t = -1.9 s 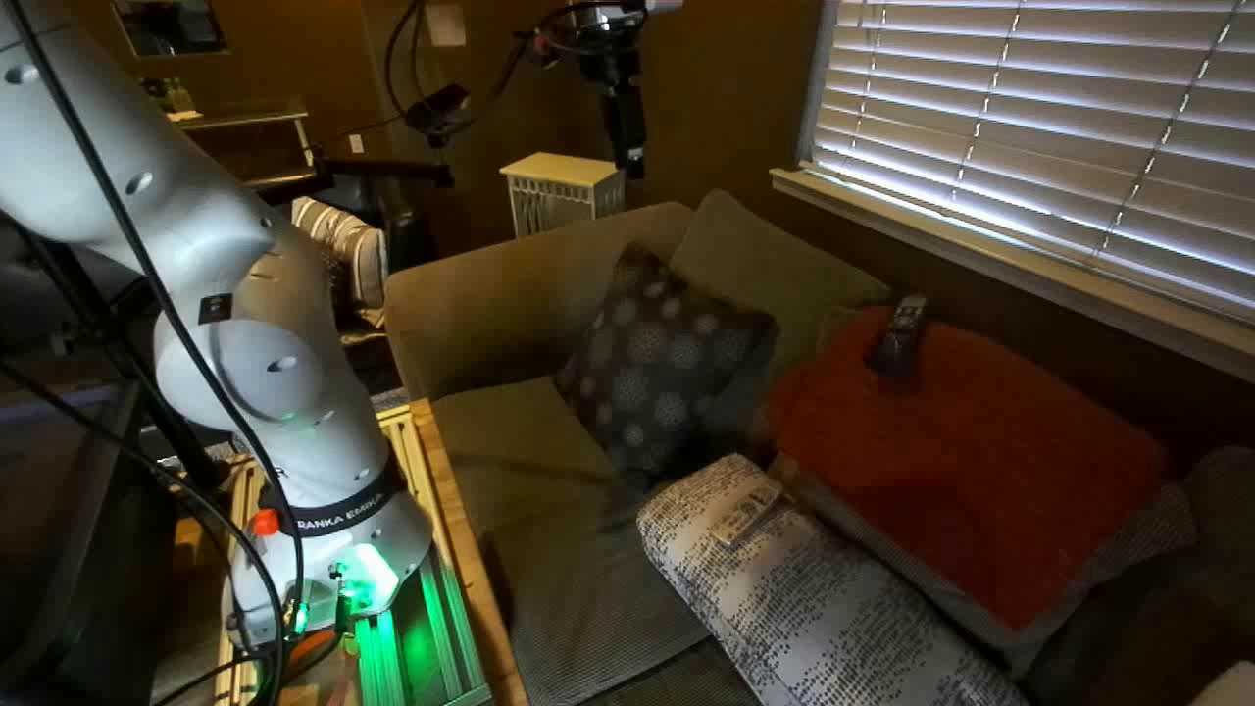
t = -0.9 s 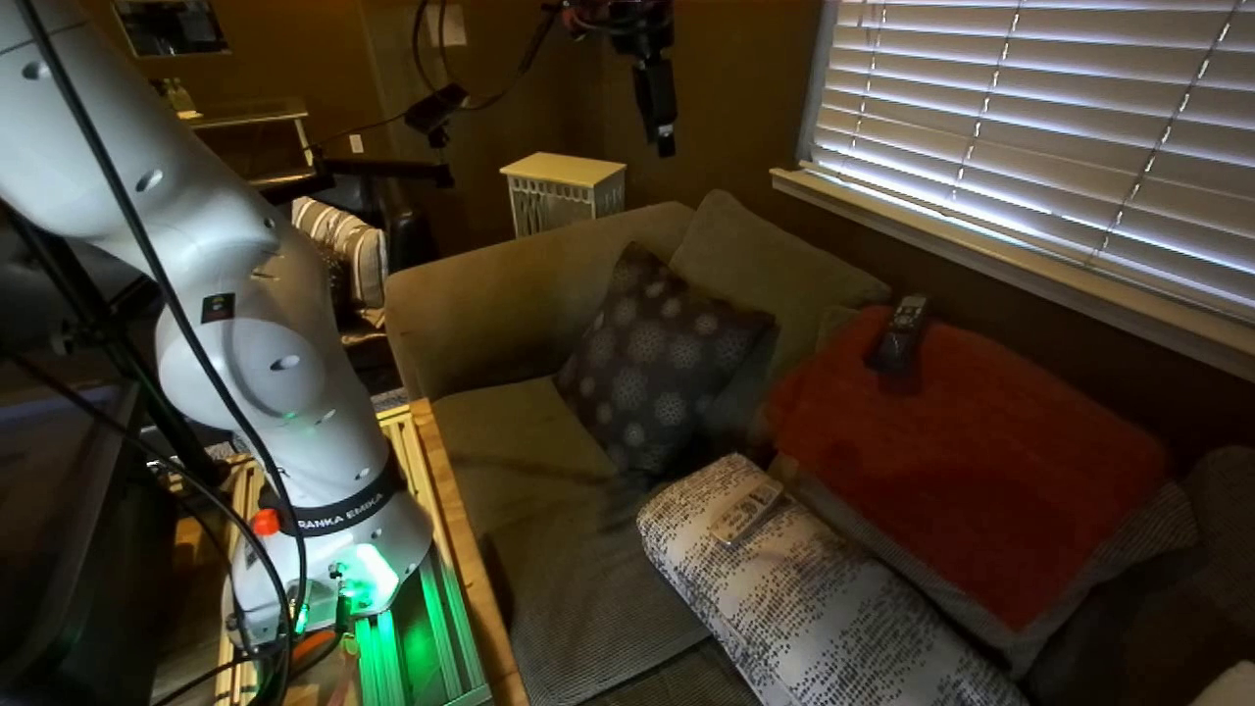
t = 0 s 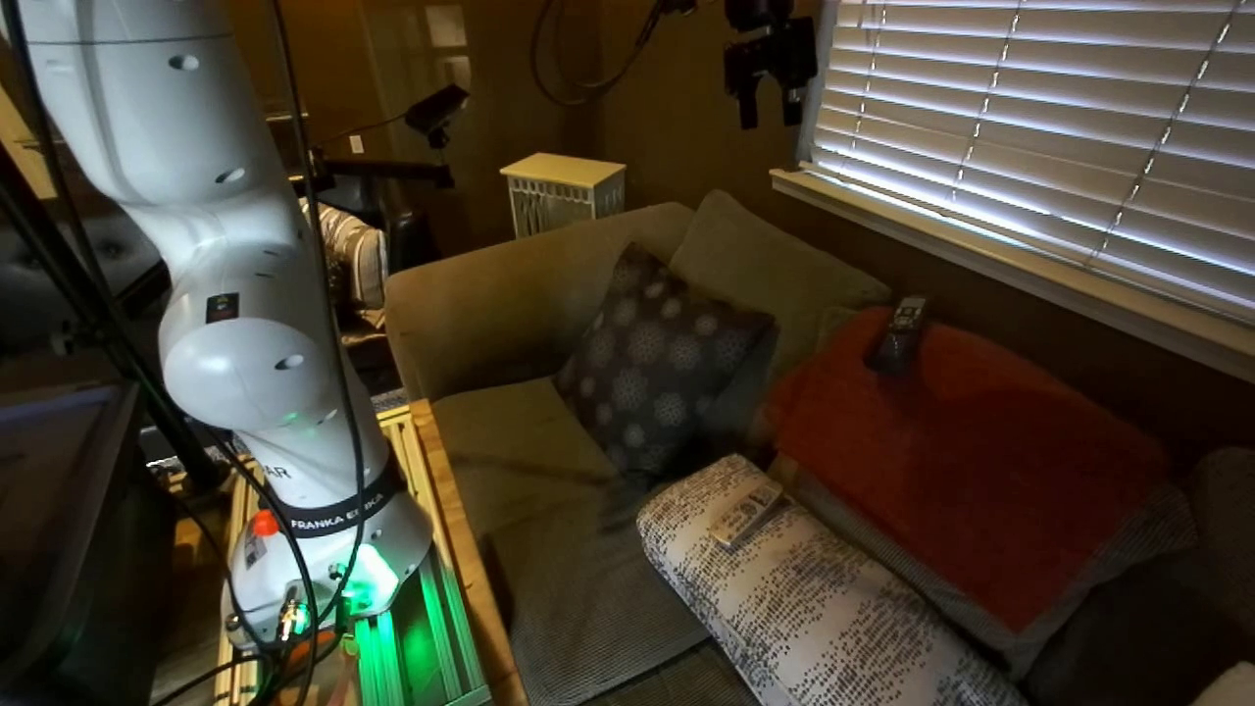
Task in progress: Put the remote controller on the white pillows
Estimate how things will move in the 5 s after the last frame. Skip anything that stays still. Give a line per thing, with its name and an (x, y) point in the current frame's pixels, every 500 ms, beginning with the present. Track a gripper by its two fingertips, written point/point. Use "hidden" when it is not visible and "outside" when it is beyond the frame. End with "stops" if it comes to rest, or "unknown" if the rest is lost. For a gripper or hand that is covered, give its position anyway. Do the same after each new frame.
gripper: (796, 123)/(756, 128) (794, 123)/(754, 128) (816, 137)/(774, 140) (866, 153)/(810, 155) (894, 187)/(833, 184) (904, 196)/(844, 190) (925, 214)/(863, 213) (933, 246)/(871, 242) (935, 267)/(875, 261) (937, 283)/(878, 275) (940, 300)/(882, 292)

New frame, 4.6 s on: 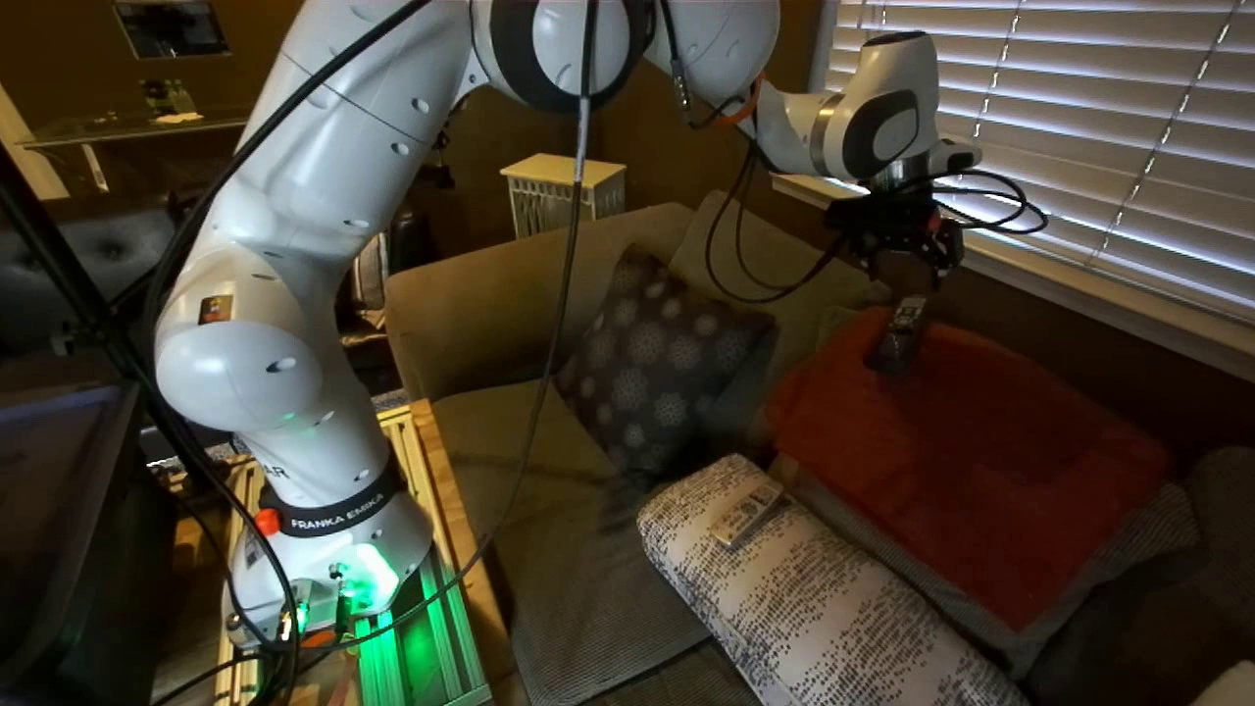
gripper: (937, 286)/(878, 278) (940, 304)/(883, 295) (936, 324)/(880, 314) (934, 333)/(879, 323) (929, 341)/(878, 330) (921, 340)/(885, 333) (928, 315)/(891, 309) (934, 294)/(896, 286) (919, 307)/(865, 295) (907, 307)/(854, 295) (910, 295)/(856, 286)

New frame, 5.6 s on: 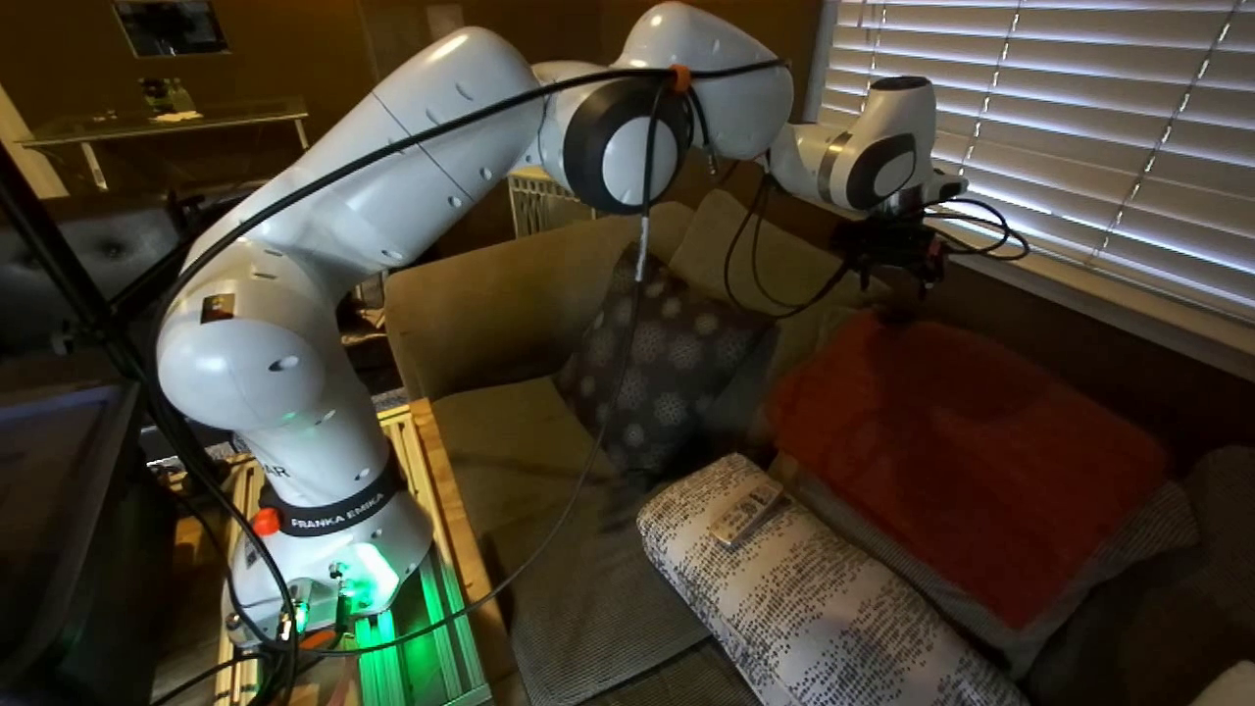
gripper: (922, 297)/(869, 289) (925, 306)/(872, 297) (921, 319)/(869, 310) (916, 327)/(865, 317) (918, 322)/(867, 312) (909, 317)/(859, 308) (908, 317)/(858, 307) (913, 310)/(864, 300) (911, 314)/(865, 304) stops

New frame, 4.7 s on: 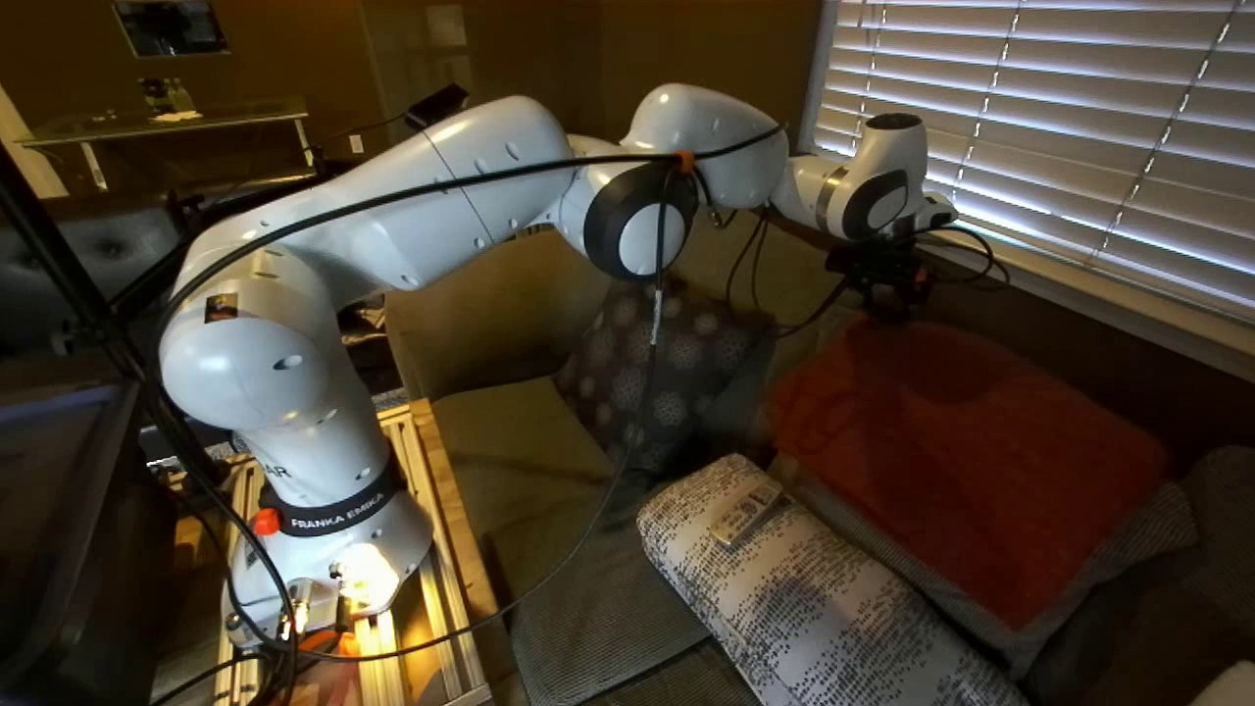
black remote controller: (888, 314) (885, 308) (880, 310) (876, 312) (872, 314) (866, 312) (862, 311) (865, 312) (879, 319) (898, 338) (908, 382)
gripper: (906, 317)/(872, 309) (901, 311)/(868, 303) (903, 311)/(870, 302) (898, 315)/(865, 304) (885, 318)/(853, 306) (879, 317)/(846, 304) (869, 316)/(837, 301) (870, 313)/(838, 296) (875, 311)/(846, 290) (886, 339)/(862, 312) (888, 382)/(869, 350)

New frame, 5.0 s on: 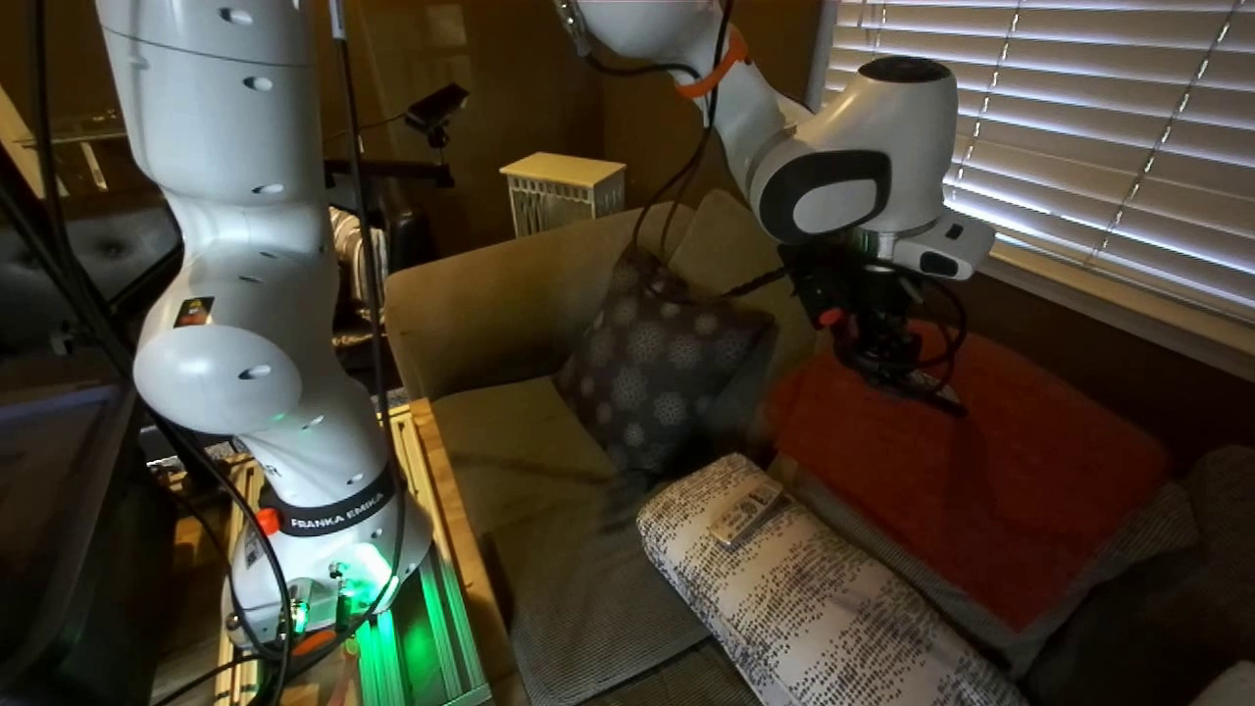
black remote controller: (908, 382) (884, 417) (873, 450) (878, 487) (872, 499) (858, 536) (868, 553) (878, 569) (882, 587) (875, 609) (873, 616)
gripper: (888, 382)/(869, 350) (869, 420)/(846, 388) (879, 468)/(844, 435) (891, 518)/(847, 483) (892, 522)/(848, 488) (873, 571)/(831, 535) (880, 587)/(838, 552) (900, 604)/(855, 570) (906, 604)/(861, 572) (921, 613)/(863, 573) (938, 616)/(869, 568)

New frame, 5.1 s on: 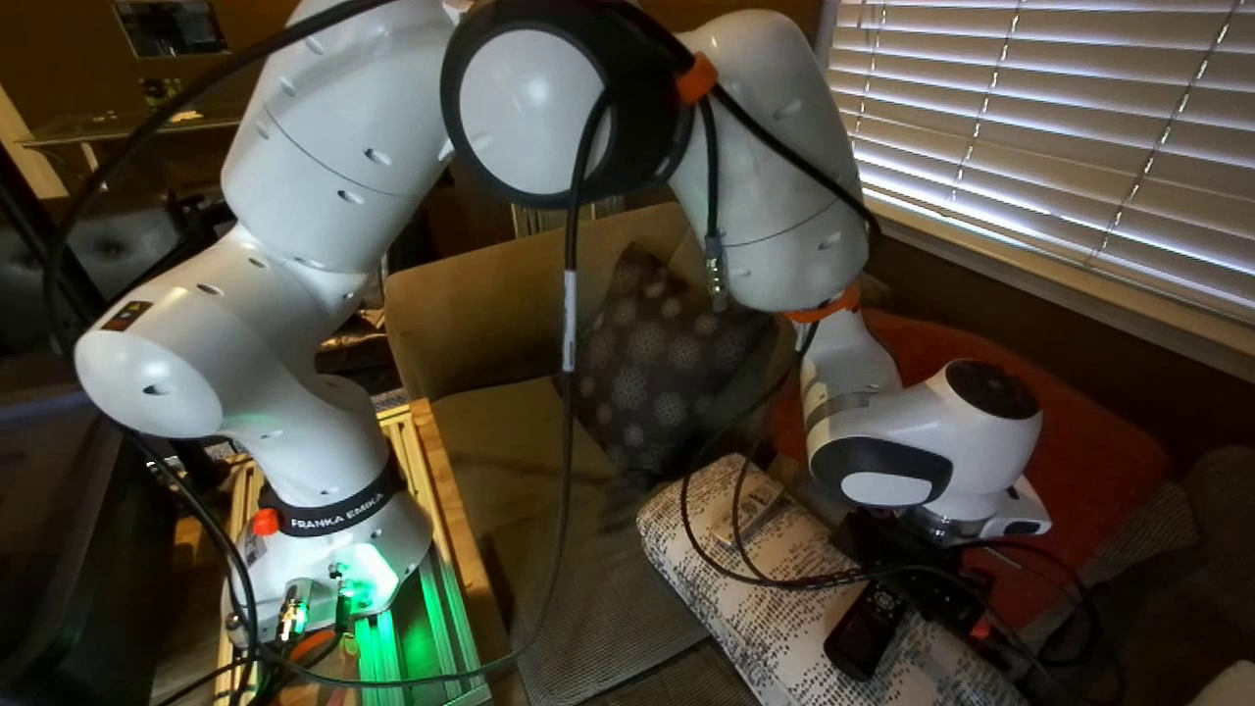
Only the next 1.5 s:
gripper: (939, 613)/(870, 565) (923, 577)/(853, 531) (906, 520)/(836, 478) (904, 490)/(835, 450)

